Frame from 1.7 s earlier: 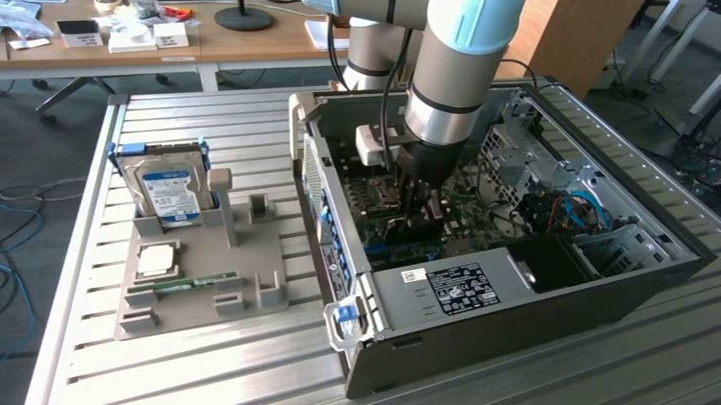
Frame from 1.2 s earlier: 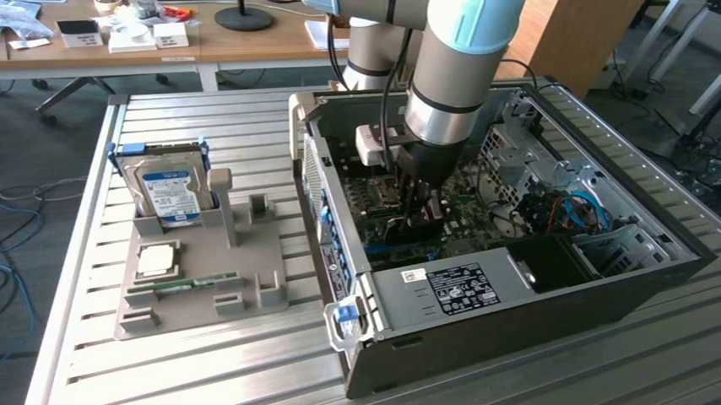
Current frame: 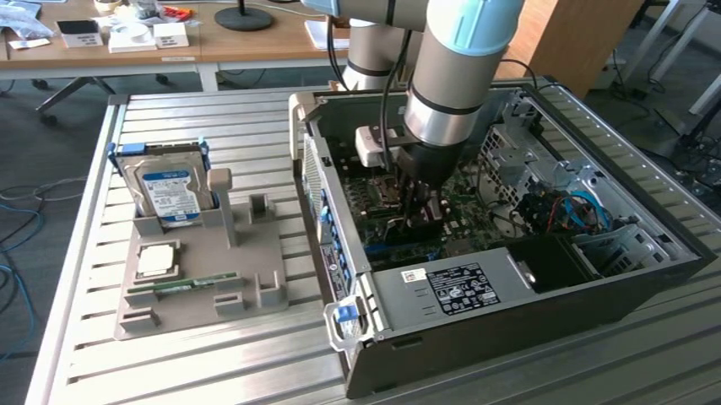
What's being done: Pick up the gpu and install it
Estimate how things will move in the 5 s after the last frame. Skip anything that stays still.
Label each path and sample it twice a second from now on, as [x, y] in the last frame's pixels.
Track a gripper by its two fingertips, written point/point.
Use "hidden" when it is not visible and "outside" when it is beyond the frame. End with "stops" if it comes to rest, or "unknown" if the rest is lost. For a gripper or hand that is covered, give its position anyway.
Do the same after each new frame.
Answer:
gripper: [405, 222]/[408, 231] [404, 222]/[408, 231] [404, 222]/[407, 231] [404, 222]/[407, 231] [404, 222]/[407, 231] [403, 222]/[407, 231] [403, 222]/[407, 231] [403, 221]/[407, 232] [401, 214]/[410, 238] [401, 210]/[412, 236] [402, 206]/[413, 232]

